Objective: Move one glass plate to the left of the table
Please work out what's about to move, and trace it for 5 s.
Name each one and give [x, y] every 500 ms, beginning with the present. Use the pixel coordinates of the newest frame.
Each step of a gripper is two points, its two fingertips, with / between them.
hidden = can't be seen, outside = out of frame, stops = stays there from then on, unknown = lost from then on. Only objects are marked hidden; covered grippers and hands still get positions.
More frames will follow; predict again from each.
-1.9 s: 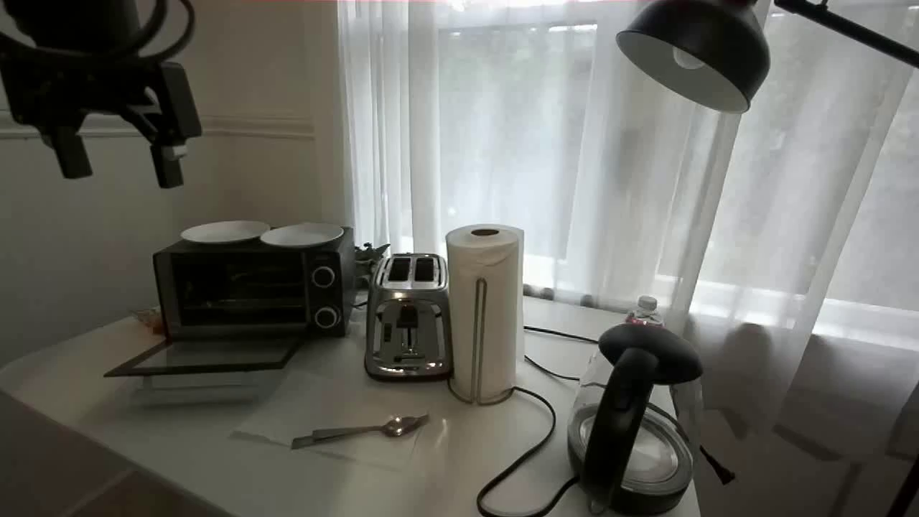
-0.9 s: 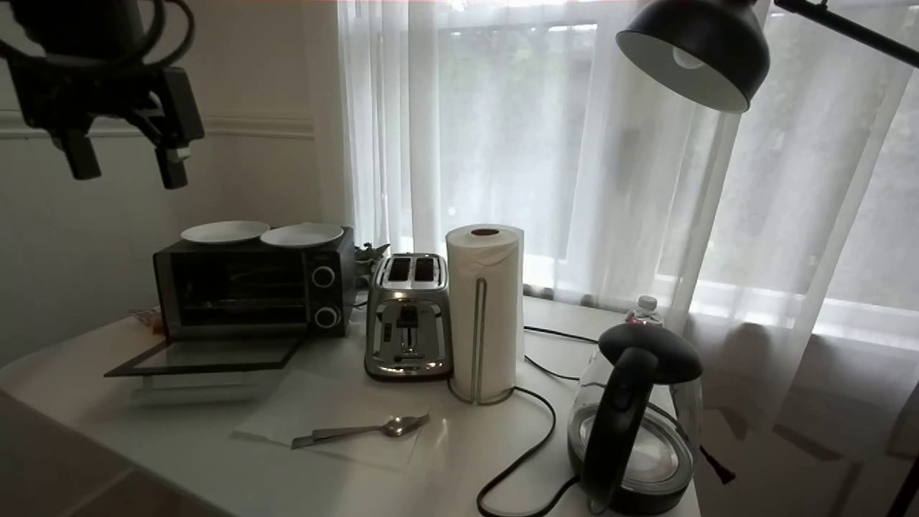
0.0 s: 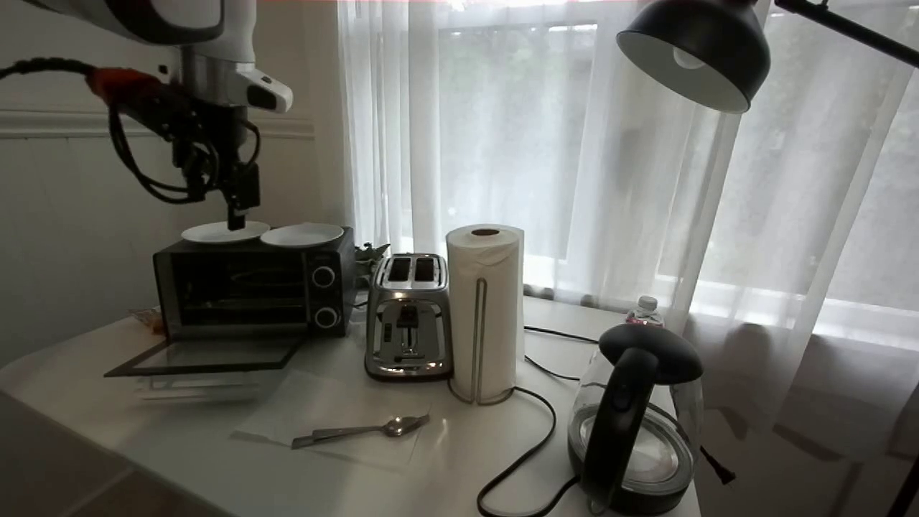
gripper: [237, 228]/[201, 202] [264, 220]/[238, 183] [280, 225]/[249, 191] [280, 231]/[251, 197] [290, 247]/[268, 211] [316, 250]/[296, 215] [334, 252]/[318, 217] [332, 253]/[316, 218] [324, 247]/[308, 212] [324, 250]/[314, 218] [319, 250]/[313, 226]

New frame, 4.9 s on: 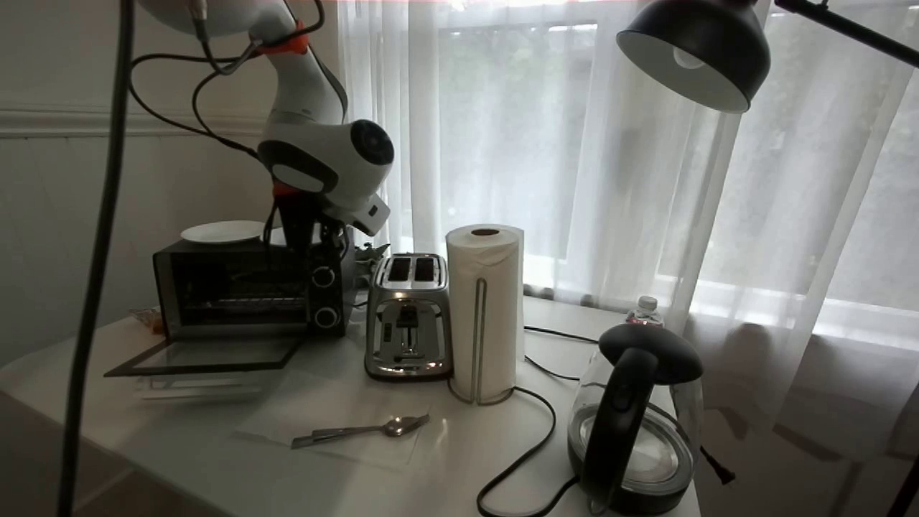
white plate: [302, 234] [301, 232] [300, 231] [299, 224] [299, 194] [300, 181] [295, 205] [304, 244] hidden hidden hidden
gripper: [320, 250]/[314, 225] [312, 248]/[308, 228] [308, 240]/[307, 235] [307, 236]/[306, 234] [306, 201]/[306, 199] [317, 192]/[317, 190] [285, 214]/[285, 212] [325, 260]/[324, 258] [369, 316]/[369, 313] [411, 386]/[411, 383] [413, 398]/[414, 395]

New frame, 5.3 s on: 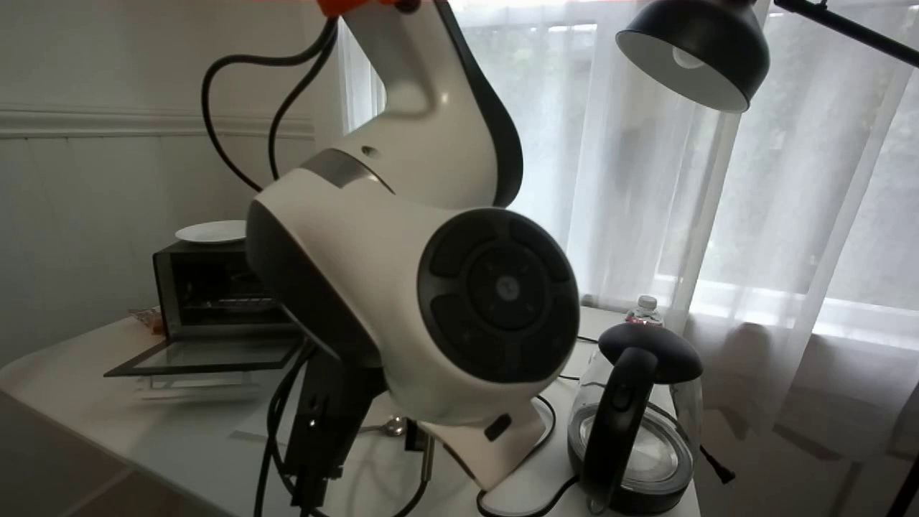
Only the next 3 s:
gripper: [413, 398]/[414, 395] [434, 410]/[434, 407] [476, 445]/[477, 442] [484, 465]/[485, 459] [473, 499]/[484, 457] [469, 505]/[481, 437] [429, 473]/[422, 396]

